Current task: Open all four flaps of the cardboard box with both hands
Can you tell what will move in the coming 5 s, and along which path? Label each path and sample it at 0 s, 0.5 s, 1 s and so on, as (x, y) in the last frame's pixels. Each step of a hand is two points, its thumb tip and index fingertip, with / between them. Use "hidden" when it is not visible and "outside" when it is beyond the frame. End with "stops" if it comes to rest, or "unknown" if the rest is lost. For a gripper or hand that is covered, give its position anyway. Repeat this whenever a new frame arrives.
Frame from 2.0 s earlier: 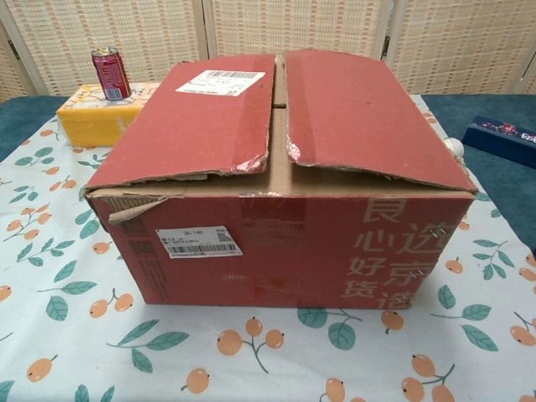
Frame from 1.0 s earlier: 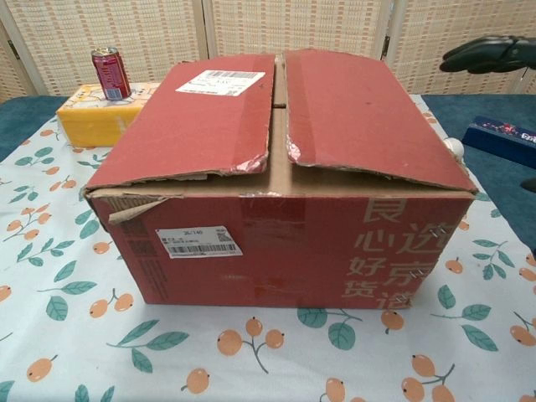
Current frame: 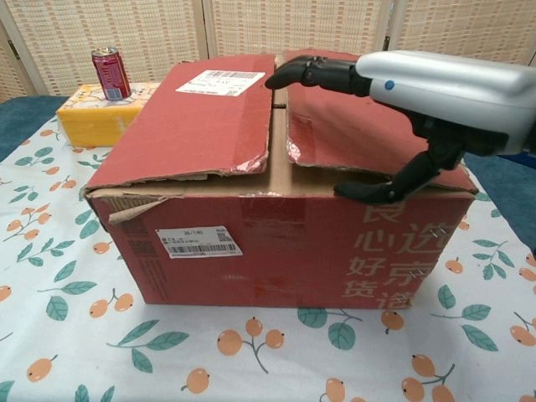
left robot hand: outside outside outside outside outside outside (39, 216)/(114, 120) (112, 208)/(187, 114) (178, 204)/(255, 121) (215, 187)/(284, 124) (219, 169)/(285, 100)
right robot hand: (335, 189)/(266, 85) (286, 167)/(218, 65) (317, 116)/(251, 27) (415, 37)/(360, 0) outside outside outside outside outside outside outside

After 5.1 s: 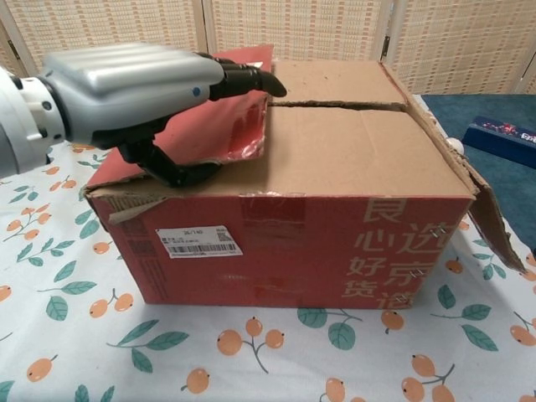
red cardboard box: (283, 179) (275, 172) (260, 161) (257, 165) (269, 174) (272, 175) (272, 175) (272, 175) (272, 175) (272, 174) (273, 169)
left robot hand: (219, 166)/(285, 94) (189, 94)/(250, 18) (133, 32)/(188, 1) (80, 8)/(130, 0) outside outside outside outside outside outside outside
right robot hand: outside outside outside outside outside outside (378, 108)/(329, 37) (349, 111)/(304, 50) (331, 105)/(293, 58) (322, 91)/(286, 38) (321, 53)/(280, 2)

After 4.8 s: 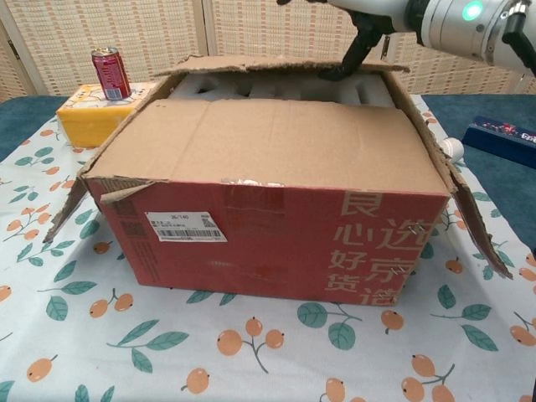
red cardboard box: (272, 173) (273, 162) (274, 158) (273, 168) (272, 175) (272, 175) (272, 175) (272, 175) (271, 176) (271, 176) (271, 163)
right robot hand: (319, 75)/(278, 3) (324, 21)/(284, 1) outside (338, 15)/(301, 0) (366, 26)/(330, 0) (411, 59)/(385, 1) (408, 59)/(366, 13) (393, 74)/(348, 30) (387, 88)/(342, 49) (396, 74)/(344, 34) (423, 23)/(365, 10)

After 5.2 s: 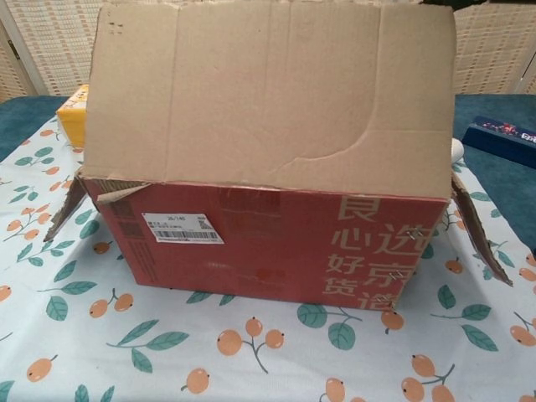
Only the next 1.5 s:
red cardboard box: (271, 157) (270, 151) (269, 160) (270, 199)
right robot hand: (435, 0)/(375, 0) outside outside (458, 100)/(397, 25)

